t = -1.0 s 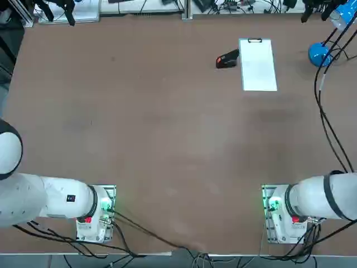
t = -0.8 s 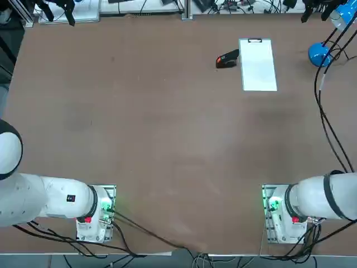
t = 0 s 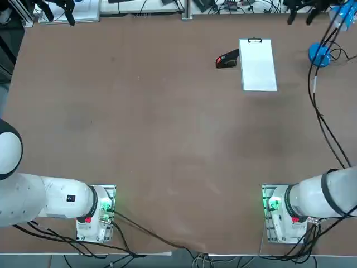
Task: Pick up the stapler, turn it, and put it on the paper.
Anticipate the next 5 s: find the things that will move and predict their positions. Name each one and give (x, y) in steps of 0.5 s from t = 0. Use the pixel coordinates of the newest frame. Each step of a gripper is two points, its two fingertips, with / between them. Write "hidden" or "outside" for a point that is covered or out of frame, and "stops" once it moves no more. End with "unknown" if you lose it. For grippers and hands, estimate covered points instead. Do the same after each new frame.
black and red stapler: (228, 60) (228, 60) (228, 60) (228, 60) (228, 60) (228, 60) (228, 60) (228, 60) (227, 60) (228, 57) (231, 50)
right gripper: (289, 24)/(308, 25) (260, 29)/(276, 35) (240, 34)/(252, 45) (234, 40)/(241, 52) (230, 46)/(235, 58) (229, 51)/(234, 63) (228, 54)/(233, 65) (229, 55)/(232, 65) (229, 55)/(232, 64) (229, 53)/(233, 62) (232, 46)/(237, 53)

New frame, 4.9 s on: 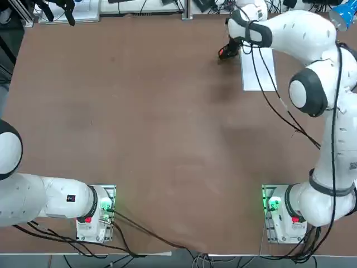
black and red stapler: (229, 50) (238, 49) (247, 49) (253, 52) (260, 55) (261, 58) (261, 59) (260, 61) stops
right gripper: (230, 46)/(235, 54) (237, 45)/(243, 51) (244, 44)/(251, 47) (250, 49)/(257, 51) (256, 53)/(264, 54) (257, 56)/(265, 57) (256, 58)/(265, 59) (255, 60)/(264, 61) (256, 58)/(266, 58) (260, 44)/(272, 44) (265, 31)/(279, 29)

